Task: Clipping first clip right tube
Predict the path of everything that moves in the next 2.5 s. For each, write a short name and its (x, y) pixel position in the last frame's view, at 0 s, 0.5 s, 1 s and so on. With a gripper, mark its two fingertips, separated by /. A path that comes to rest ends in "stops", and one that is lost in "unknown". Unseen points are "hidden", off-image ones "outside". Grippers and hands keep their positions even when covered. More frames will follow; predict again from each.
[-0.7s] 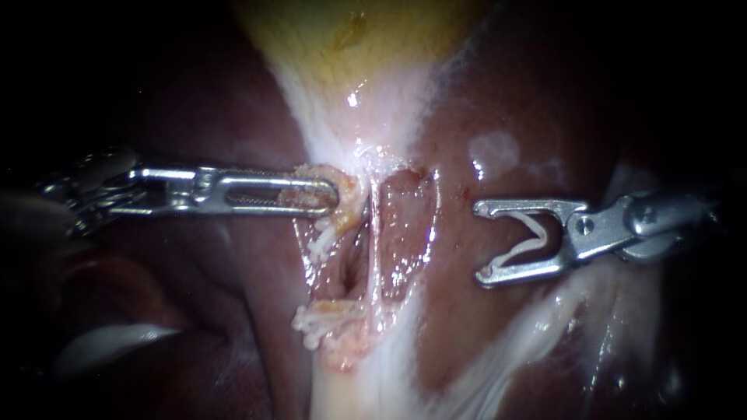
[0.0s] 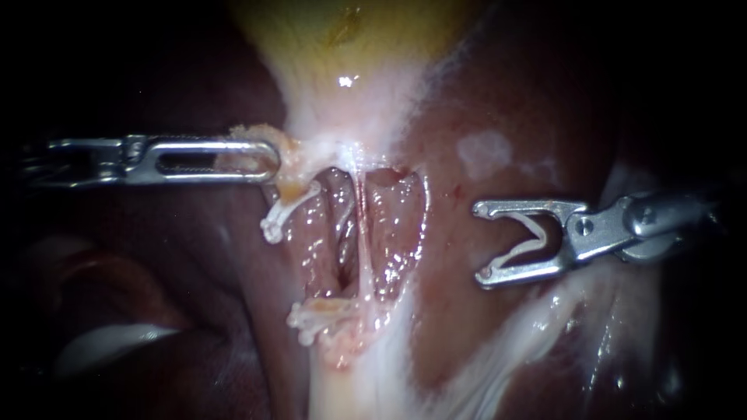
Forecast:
white surgical clip: (521, 239) (488, 250) (417, 260) (381, 269) (363, 280) (360, 270)
right gripper: (475, 208)/(477, 279) (445, 218)/(444, 288) (379, 236)/(373, 299) (345, 248)/(339, 305) (324, 264)/(325, 316) (319, 265)/(320, 286)

